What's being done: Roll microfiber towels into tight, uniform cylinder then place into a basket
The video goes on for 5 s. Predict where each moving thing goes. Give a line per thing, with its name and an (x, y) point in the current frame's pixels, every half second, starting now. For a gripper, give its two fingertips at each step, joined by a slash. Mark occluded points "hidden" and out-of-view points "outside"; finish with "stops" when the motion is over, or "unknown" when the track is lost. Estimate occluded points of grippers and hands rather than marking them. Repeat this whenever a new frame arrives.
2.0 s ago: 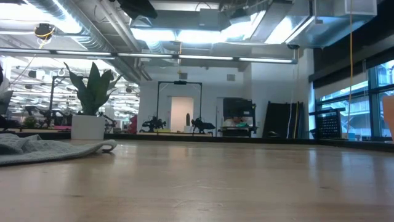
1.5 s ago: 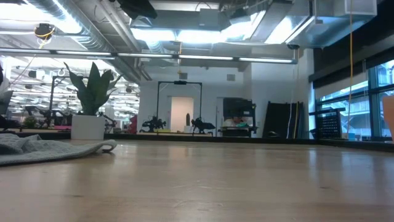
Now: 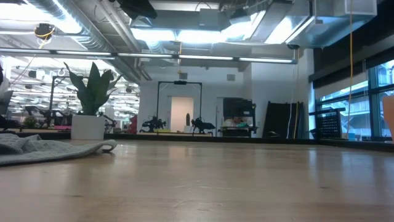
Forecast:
orange basket: (390, 118) (390, 118) (390, 118) (390, 118) (388, 125) (386, 128) (386, 128) (385, 128) (385, 129) stops
robot's left gripper: (156, 15)/(153, 12) (156, 15)/(153, 12) (156, 15)/(153, 12) (150, 6)/(146, 1) outside (149, 3)/outside stops

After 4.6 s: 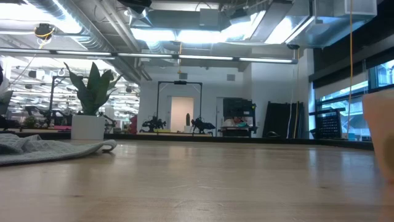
robot's left gripper: (149, 3)/outside (149, 3)/outside (149, 3)/outside (149, 3)/outside (149, 3)/outside (149, 3)/outside (150, 4)/outside (145, 6)/(141, 1) outside outside outside
robot's right gripper: outside outside outside outside outside outside outside outside (127, 24)/(143, 49) (103, 93)/(122, 105) (96, 131)/(114, 139)

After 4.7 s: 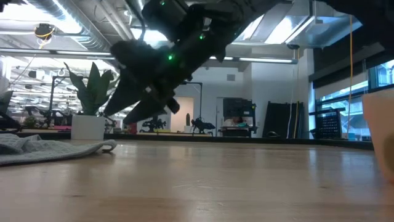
gray microfiber towel: (36, 150) (36, 150) (36, 150) (44, 146) (51, 141) (58, 137) (60, 138) (62, 139) (64, 140) (66, 141) (67, 141)
robot's left gripper: outside outside outside outside outside (30, 11)/(23, 2) (43, 40)/(34, 30) (75, 94)/(67, 90) (84, 124)/(76, 124) (82, 137)/(75, 140) (74, 142)/(73, 142)
robot's right gripper: (104, 110)/(122, 120) (94, 140)/(113, 147) (101, 145)/(111, 149) (111, 146)/(112, 146) (140, 110)/(140, 110) (142, 89)/(142, 90) (143, 89)/(143, 89) (149, 83)/(149, 83) stops

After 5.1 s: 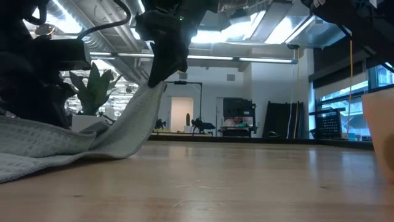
gray microfiber towel: (67, 141) (73, 135) (123, 117) (152, 105) (172, 100) (180, 97) (184, 95) (188, 92) (187, 86) (186, 80) (192, 81)
robot's left gripper: (70, 143)/(70, 144) (81, 87)/(81, 87) (99, 30)/(99, 30) (123, 17)/(123, 17) (139, 19)/(139, 19) (159, 6)/(159, 6) (146, 14)/(146, 14) (124, 4)/(124, 4) (145, 8)/(145, 8) outside (151, 10)/(151, 10)
robot's right gripper: (151, 84)/(151, 85) (174, 69)/(174, 69) (196, 53)/(196, 53) (207, 36)/(207, 36) (222, 38)/(222, 38) (230, 33)/(230, 33) (230, 11)/(230, 11) (237, 4)/(237, 5) (231, 18)/(231, 18) (234, 13)/(234, 13) (229, 13)/(229, 13)

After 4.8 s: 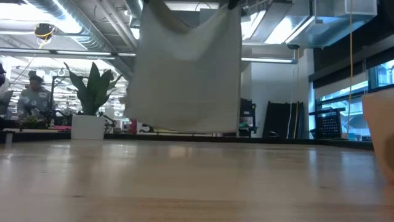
gray microfiber towel: (186, 76) (201, 87) (209, 97) (208, 106) (205, 114) (199, 124) (194, 132) (196, 133) (198, 136) (200, 140) (201, 146)
robot's left gripper: outside (153, 22)/(153, 22) (140, 34)/(140, 34) (107, 35)/(107, 35) (112, 58)/(112, 58) (121, 78)/(121, 78) (124, 91)/(124, 91) (132, 95)/(132, 95) (139, 109)/(139, 109) (138, 114)/(138, 114) (137, 116)/(139, 116)
robot's right gripper: (229, 9)/(229, 9) (238, 16)/(238, 16) (238, 18)/(238, 18) (260, 45)/(260, 45) (286, 78)/(286, 78) (288, 103)/(288, 103) (266, 109)/(266, 109) (271, 118)/(271, 118) (269, 119)/(269, 118) (268, 122)/(269, 120) (265, 123)/(268, 119)

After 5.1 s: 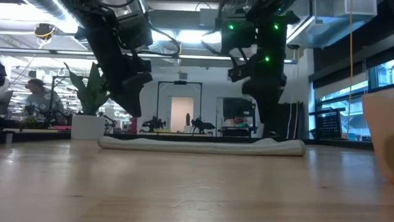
gray microfiber towel: (201, 147) (201, 147) (197, 146) (193, 146) (185, 147) (181, 147) (179, 147) stops
robot's left gripper: (137, 115)/(140, 116) (140, 124)/(142, 124) (137, 146)/(138, 147) (129, 152)/(129, 153) (138, 134)/(139, 133) (110, 142)/(111, 143) (113, 149)/(115, 150) (133, 133)/(135, 132) (126, 138)/(126, 138) (123, 150)/(122, 150) (129, 149)/(128, 149)
robot's right gripper: (264, 123)/(267, 119) (260, 130)/(264, 134) (260, 153)/(265, 155) (251, 153)/(256, 152) (237, 135)/(242, 135) (245, 143)/(250, 143) (244, 147)/(249, 146) (229, 125)/(234, 126) (213, 119)/(215, 123) (217, 148)/(220, 149) (218, 134)/(220, 134)

